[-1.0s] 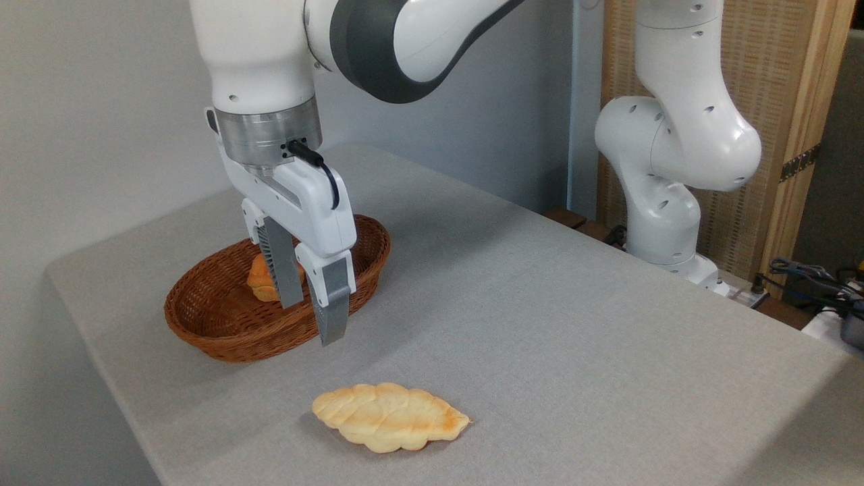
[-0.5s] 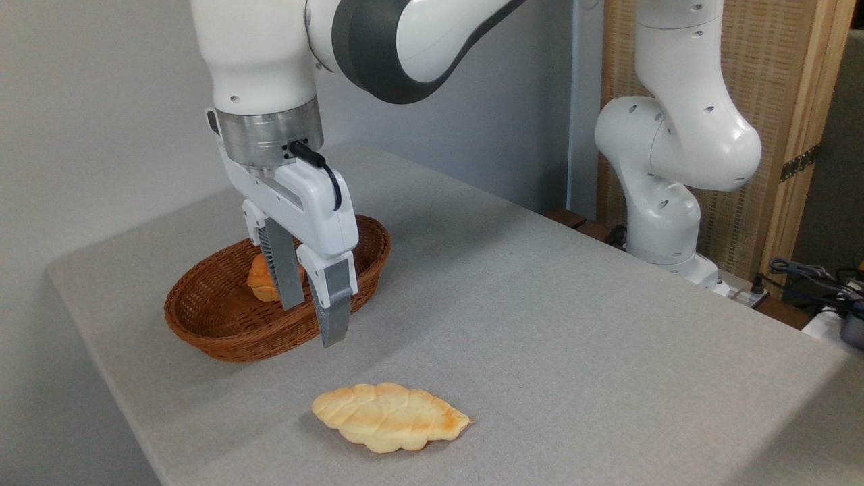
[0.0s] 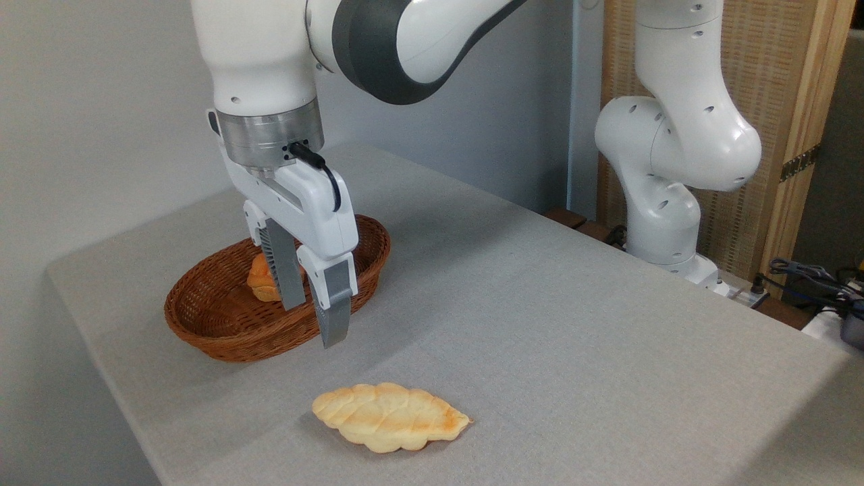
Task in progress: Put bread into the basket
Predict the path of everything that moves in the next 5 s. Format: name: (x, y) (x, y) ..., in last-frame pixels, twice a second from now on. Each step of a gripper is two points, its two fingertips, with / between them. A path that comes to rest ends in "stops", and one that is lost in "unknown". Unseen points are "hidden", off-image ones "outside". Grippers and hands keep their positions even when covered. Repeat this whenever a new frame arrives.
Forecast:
leaf-shaped pale bread: (390, 416) (390, 416) (390, 416) (389, 418) (389, 416) (388, 417) (388, 418) (377, 402) (334, 341) (287, 277) (274, 263)
robot gripper: (333, 344)/(294, 306) (349, 381)/(331, 333) (364, 419)/(367, 360) (368, 441)/(380, 379) (366, 444)/(378, 382) (367, 448)/(379, 385) (366, 443)/(376, 390) (356, 416)/(363, 381) (321, 353)/(318, 324) (286, 288)/(267, 265) (278, 274)/(254, 254)

